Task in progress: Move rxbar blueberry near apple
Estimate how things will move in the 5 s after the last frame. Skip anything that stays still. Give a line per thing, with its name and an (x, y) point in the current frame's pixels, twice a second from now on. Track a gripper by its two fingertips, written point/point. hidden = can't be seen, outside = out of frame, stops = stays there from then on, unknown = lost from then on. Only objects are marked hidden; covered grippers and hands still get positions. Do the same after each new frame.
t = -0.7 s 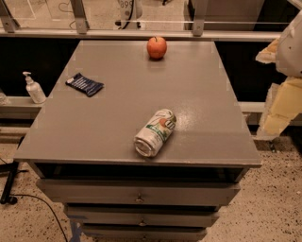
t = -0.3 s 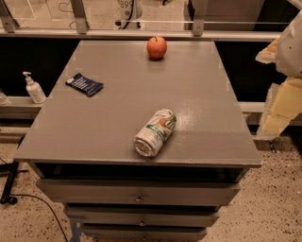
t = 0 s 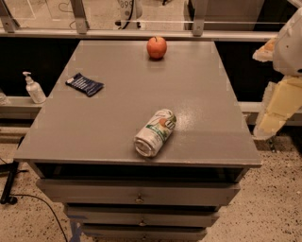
robot gripper with yellow fingers: (259, 135)/(254, 57) (220, 132)/(221, 61) (190, 127)/(197, 61) (165, 120)/(176, 59) (139, 112)/(156, 56) (116, 106)/(135, 59) (93, 99)/(115, 61) (85, 99)/(106, 65) (78, 99)/(98, 68) (74, 97)/(91, 74) (79, 93)/(88, 79)

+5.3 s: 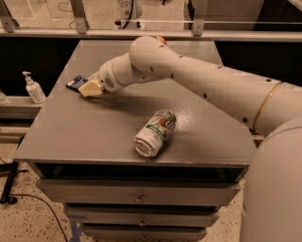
dark blue rxbar blueberry: (85, 86) (101, 76) (116, 71) (133, 68) (159, 65) (181, 62) (193, 60) (189, 58) (182, 57) (180, 58) (178, 60)
robot gripper with yellow fingers: (81, 91)/(87, 81) (97, 80)/(103, 70) (112, 75)/(118, 65) (129, 73)/(135, 62) (153, 70)/(160, 59) (175, 68)/(182, 57) (187, 65)/(193, 54) (185, 62)/(190, 52) (179, 60)/(184, 51) (174, 65)/(183, 49) (169, 69)/(182, 46)

